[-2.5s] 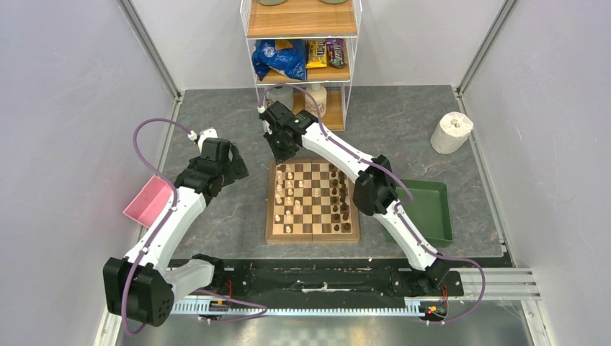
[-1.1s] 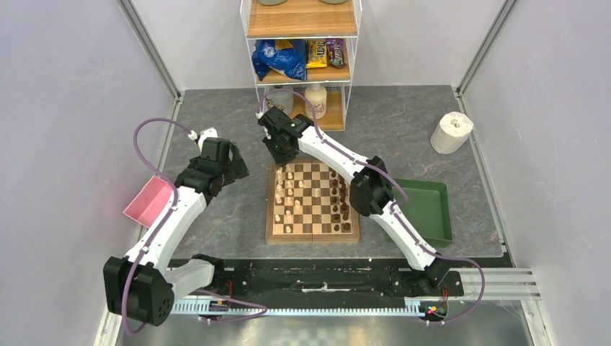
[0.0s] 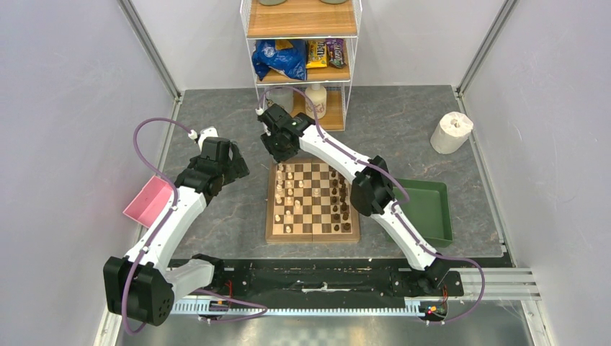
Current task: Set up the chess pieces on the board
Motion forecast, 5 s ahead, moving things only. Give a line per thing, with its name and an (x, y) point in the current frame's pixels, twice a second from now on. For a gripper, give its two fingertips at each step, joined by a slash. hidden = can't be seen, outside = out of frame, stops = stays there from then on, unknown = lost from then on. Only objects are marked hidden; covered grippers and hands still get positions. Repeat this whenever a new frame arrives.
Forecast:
robot's right gripper: (275, 163)/(283, 159) (290, 155)/(298, 152) (285, 157)/(294, 154) (285, 162)/(291, 160) (285, 163)/(289, 162) (285, 164)/(289, 163) (285, 165)/(289, 164) (287, 168)/(290, 167) (288, 167)/(290, 166) (286, 167)/(293, 165) (297, 162)/(307, 158)

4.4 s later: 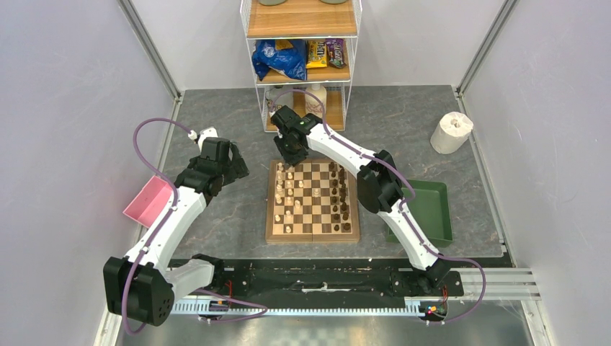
white chess piece: (316, 192) (316, 192) (316, 192) (316, 192) (316, 192) (316, 192) (314, 195) (287, 199) (283, 207) stops
robot's right gripper: (287, 168)/(292, 166) (290, 160)/(300, 156) (311, 182)/(321, 179) (311, 188)/(318, 185) (311, 189)/(318, 187) (313, 193)/(316, 192) (312, 194)/(314, 193) (285, 196)/(287, 195) (282, 205)/(284, 204) stops

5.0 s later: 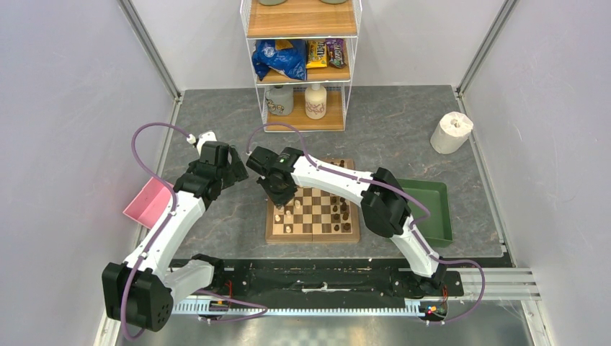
robot's right gripper: (280, 206)/(282, 205) (277, 207)/(282, 204) (274, 199)/(281, 195) (270, 215)/(277, 210) (282, 217)/(288, 213) (285, 210)/(291, 206) stops

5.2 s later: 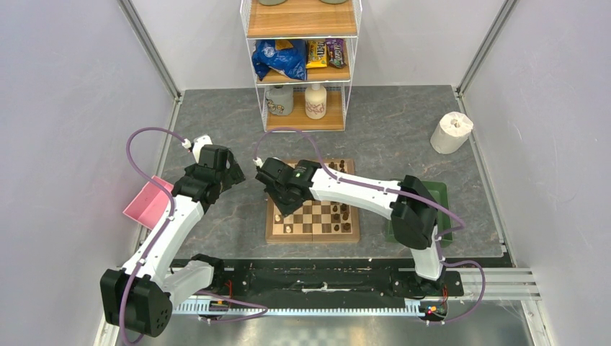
robot's right gripper: (286, 213)/(287, 212) (278, 225)/(279, 224) (278, 227)/(279, 226) (275, 227)/(278, 225) (272, 222)/(280, 216) (274, 219)/(281, 215) (274, 217)/(280, 214) (275, 215)/(278, 213) (276, 215)/(277, 214) (279, 211)/(280, 211) (286, 202)/(286, 202)

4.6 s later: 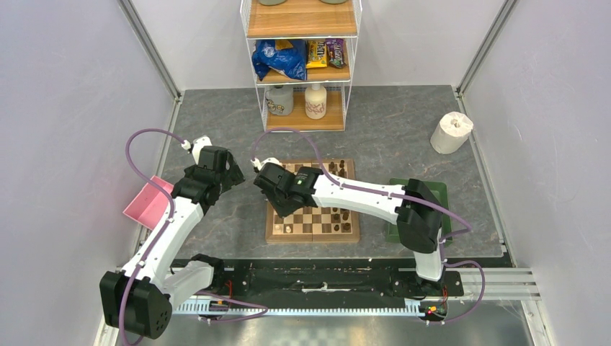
robot's right gripper: (282, 211)/(282, 210) (286, 200)/(286, 200) (288, 205)/(289, 205) (288, 205)/(290, 204) (285, 201)/(291, 198) (293, 190)/(299, 187) (293, 200)/(299, 197) (296, 201)/(297, 201) (299, 193)/(299, 193) (283, 208)/(283, 208) (279, 216)/(279, 215)

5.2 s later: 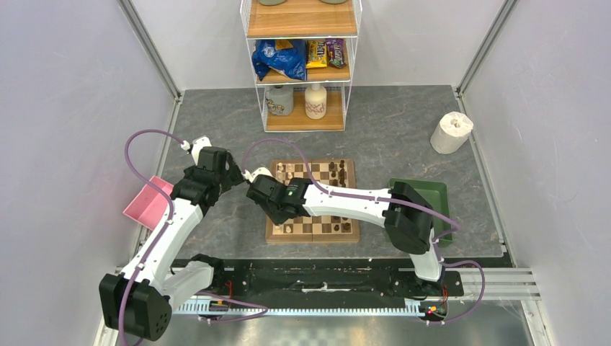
robot's right gripper: (278, 216)/(278, 216) (277, 215)/(277, 215) (276, 214)/(277, 214) (276, 216)/(278, 214) (271, 207)/(278, 202) (297, 177)/(305, 174) (298, 185)/(306, 182) (300, 183)/(304, 182) stops

